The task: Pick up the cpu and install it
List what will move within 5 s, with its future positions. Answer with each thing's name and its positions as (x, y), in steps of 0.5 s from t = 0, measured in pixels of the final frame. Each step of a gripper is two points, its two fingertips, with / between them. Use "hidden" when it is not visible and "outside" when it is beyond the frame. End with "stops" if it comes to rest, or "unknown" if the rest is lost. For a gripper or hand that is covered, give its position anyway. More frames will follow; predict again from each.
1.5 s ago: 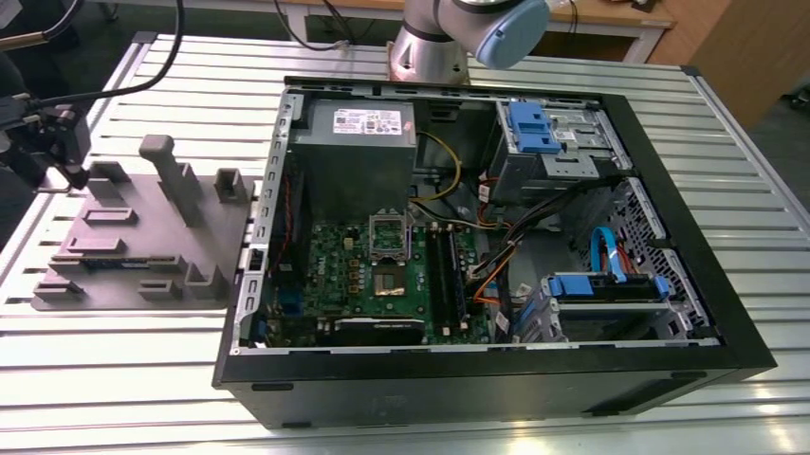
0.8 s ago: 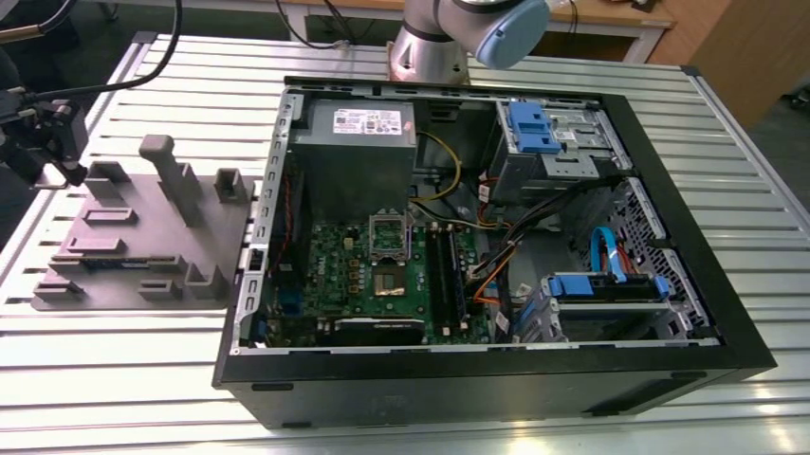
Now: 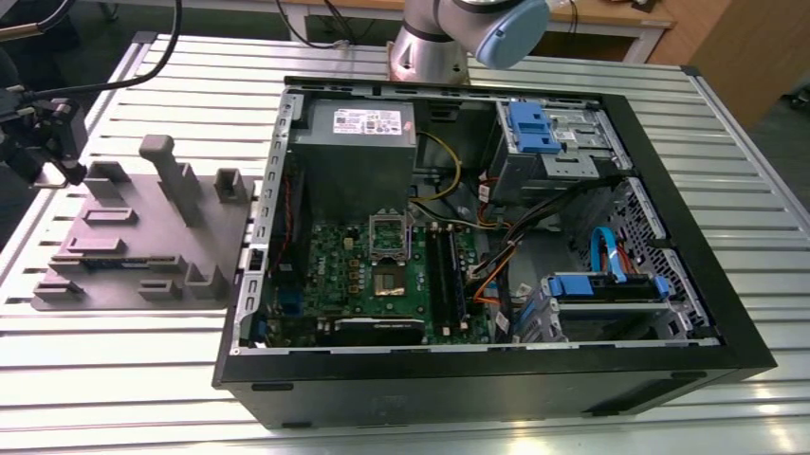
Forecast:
small square CPU chip: (48, 186) (44, 181) (41, 176) (37, 172) (33, 167) (29, 160) (24, 154) (20, 148) (15, 142) (11, 136) (7, 132)
gripper: (87, 190)/(52, 190) (89, 190)/(54, 190) (86, 186)/(51, 187) (80, 179)/(44, 179) (74, 172)/(37, 172) (69, 166)/(31, 166) (64, 160)/(26, 160) (59, 154)/(20, 154) (55, 149)/(15, 148) (50, 143)/(10, 143) (46, 138)/(5, 138)

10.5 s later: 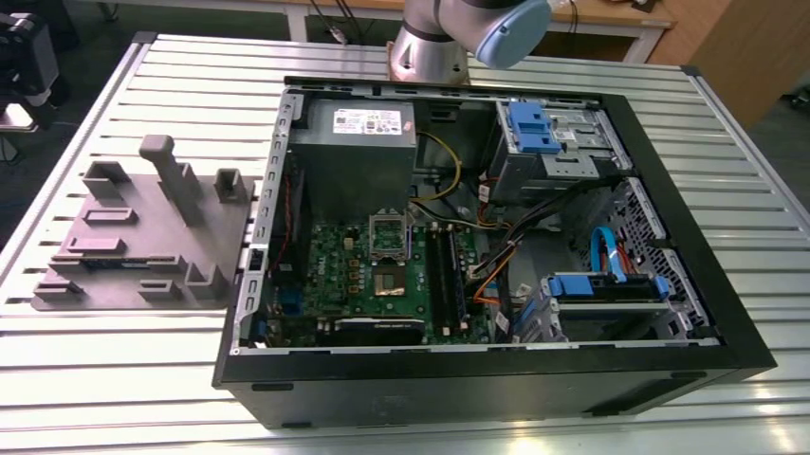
small square CPU chip: (16, 128) (18, 128) (20, 128) (21, 128) (23, 128) (24, 128) (26, 128) (27, 128) (30, 128) stops
gripper: (57, 136)/(16, 136) (58, 136)/(17, 136) (59, 136)/(18, 136) (61, 136)/(20, 136) (62, 136)/(21, 136) (64, 136)/(23, 136) (66, 136)/(26, 136) (69, 136)/(28, 136) stops

